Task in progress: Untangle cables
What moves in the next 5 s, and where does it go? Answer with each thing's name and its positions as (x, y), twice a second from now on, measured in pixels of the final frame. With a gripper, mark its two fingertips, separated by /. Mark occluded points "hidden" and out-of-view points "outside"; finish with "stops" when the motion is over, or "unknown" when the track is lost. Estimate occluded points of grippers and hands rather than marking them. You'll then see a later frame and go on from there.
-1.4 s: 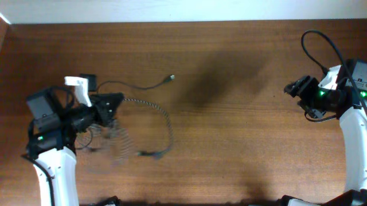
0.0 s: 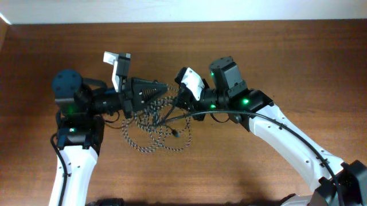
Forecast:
black-and-white braided cable: (155, 127) (150, 121) (146, 115) (143, 110) (145, 110) (148, 111) (151, 109) (150, 98) (165, 81) (190, 84) (186, 102)
thin black cable: (152, 117) (144, 114) (137, 110) (131, 108) (133, 109) (134, 111) (136, 110) (142, 107) (168, 99) (196, 89) (190, 92)
robot's left gripper: (165, 87)/(165, 87) (124, 82)/(124, 82) (141, 81)/(141, 81) (141, 56)/(141, 56) (131, 46)/(131, 46) (140, 49)/(140, 48) (139, 56)/(139, 56) (158, 60)/(158, 60) (170, 66)/(175, 86) (143, 91)/(164, 87) (165, 106)/(182, 117)
robot's right gripper: (173, 102)/(173, 102) (267, 74)/(267, 75) (240, 78)/(245, 81) (180, 104)/(191, 102) (164, 98)/(184, 110) (177, 97)/(177, 97) (202, 88)/(219, 98) (149, 90)/(159, 105) (166, 84)/(167, 84) (204, 90)/(204, 90) (197, 88)/(197, 88)

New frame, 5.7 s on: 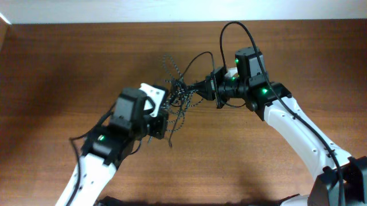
black-and-white braided cable: (175, 96) (172, 102) (174, 96) (178, 94) (185, 96) (183, 101) (172, 108) stops
thin black cable: (185, 92) (184, 103) (183, 100) (184, 99) (187, 99) (187, 103) (182, 109) (181, 111) (179, 113) (180, 112) (183, 110)
robot's left gripper: (167, 114)/(167, 114) (106, 114)/(106, 114) (169, 95)/(169, 95) (181, 109)/(181, 109) (158, 103)/(158, 103) (138, 101)/(139, 101) (153, 108)/(153, 108) (155, 111)/(155, 111) stops
robot's right gripper: (193, 86)/(193, 87) (270, 78)/(272, 82) (224, 92)/(227, 93) (198, 92)/(198, 92) (293, 90)/(296, 94) (243, 82)/(251, 97) (194, 118)/(201, 107) (190, 125)/(196, 110) (186, 139)/(194, 122) (184, 108)/(195, 104) (188, 106)/(188, 106)

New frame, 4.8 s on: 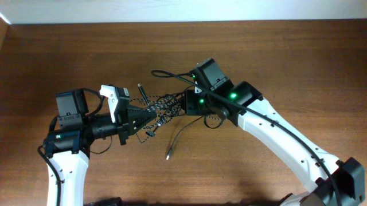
black-and-white braided cable: (170, 109) (170, 110) (177, 105) (173, 106) (171, 106) (163, 113) (155, 120) (147, 127) (161, 105) (168, 99) (179, 92)
thin black cable: (181, 112) (186, 107) (190, 105) (184, 108) (182, 108) (172, 113) (162, 119) (151, 125) (178, 116) (185, 108) (194, 100)
robot's left gripper: (155, 113)/(155, 113) (141, 109)/(141, 109) (148, 102)/(148, 102) (152, 103)/(152, 103) (152, 103)/(152, 103) (144, 108)/(144, 108) (129, 116)/(147, 110) (127, 114)/(127, 114) (155, 101)/(155, 101) (175, 89)/(175, 89) (173, 85)/(173, 85)
robot's right gripper: (183, 105)/(189, 105) (222, 90)/(222, 90) (220, 84)/(228, 85) (192, 105)/(198, 100) (186, 100)/(195, 101) (206, 91)/(206, 91) (241, 80)/(247, 82) (230, 91)/(237, 93) (195, 109)/(201, 103) (206, 120)/(216, 105) (209, 114)/(223, 101)

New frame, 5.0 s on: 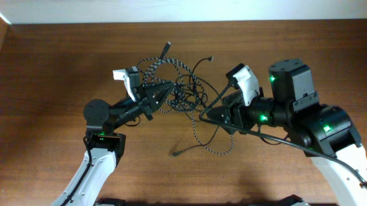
black-and-white braided cable: (179, 92) (178, 89) (174, 90) (166, 95) (164, 96) (164, 96) (164, 99) (161, 102) (157, 104) (154, 106) (161, 97)
thin black cable: (194, 100) (193, 99) (190, 100) (184, 103) (183, 104) (184, 105) (184, 107) (181, 108) (176, 108) (171, 109) (181, 106)
robot's left gripper: (173, 85)/(173, 85) (171, 81)/(171, 81) (150, 90)/(150, 90) (154, 89)/(154, 89) (154, 90)/(155, 90) (153, 87)/(153, 87) (153, 88)/(153, 88) (153, 88)/(153, 88) (152, 87)/(153, 87) (133, 103)/(133, 103) (144, 90)/(144, 90)
robot's right gripper: (209, 114)/(223, 101) (180, 85)/(194, 77) (222, 63)/(222, 63) (213, 99)/(217, 96) (174, 116)/(182, 102) (169, 99)/(171, 97) (166, 98)/(170, 90) (169, 92)/(174, 82) (170, 91)/(170, 91) (307, 41)/(307, 41) (176, 100)/(184, 88)

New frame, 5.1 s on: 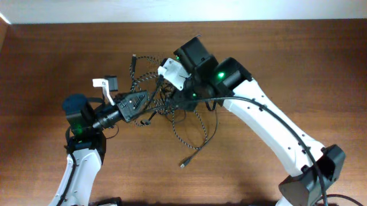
black-and-white braided cable: (163, 96) (163, 96) (186, 94) (225, 64) (184, 61) (155, 61) (150, 65) (154, 67) (162, 71) hidden (358, 45)
thin black cable: (183, 106) (185, 108) (221, 100) (240, 77) (202, 84) (175, 88) (167, 89) (168, 94) (174, 99) hidden (349, 51)
robot's left gripper: (147, 93)/(147, 93) (149, 94)/(149, 94) (134, 101)/(147, 93) (136, 91)/(148, 87) (172, 82)/(182, 95) (134, 105)/(134, 105) (159, 90)/(159, 90) (159, 90)/(159, 91) (163, 98)/(163, 98) (166, 111)/(167, 117) (163, 99)/(168, 118)
robot's right gripper: (173, 101)/(182, 88) (174, 113)/(181, 102) (214, 72)/(214, 72) (242, 52)/(242, 52) (193, 64)/(193, 64) (242, 30)/(242, 30) (201, 86)/(215, 89) (167, 72)/(190, 70) (179, 57)/(200, 59) (315, 42)/(333, 57) outside

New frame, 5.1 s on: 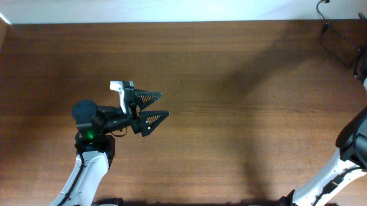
black-and-white braided cable: (358, 45) (358, 45) (276, 52) (211, 85) (181, 98) (175, 103) (181, 111) (182, 115) (176, 110) (162, 122) (161, 124)
thin black cable: (349, 51) (349, 51) (283, 58) (236, 94) (209, 112) (206, 116) (207, 122) (207, 125) (194, 117) (188, 125) (188, 126)
robot's left gripper: (161, 96)/(168, 113) (157, 95)/(167, 107) (152, 91)/(165, 100) (145, 82)/(160, 89) (140, 81)/(155, 86) (132, 80)/(148, 80) (158, 82)/(169, 85) (169, 95)/(177, 99) (169, 102)/(169, 102) (149, 103)/(149, 103) (149, 103)/(149, 103)
robot's right gripper: outside outside (328, 19)/(328, 19) (228, 60)/(228, 60) (195, 74)/(195, 74) (188, 78)/(188, 77) (187, 86)/(187, 86) (187, 93)/(187, 93) (187, 90)/(187, 90) (192, 94)/(205, 90) (227, 116)/(227, 116)

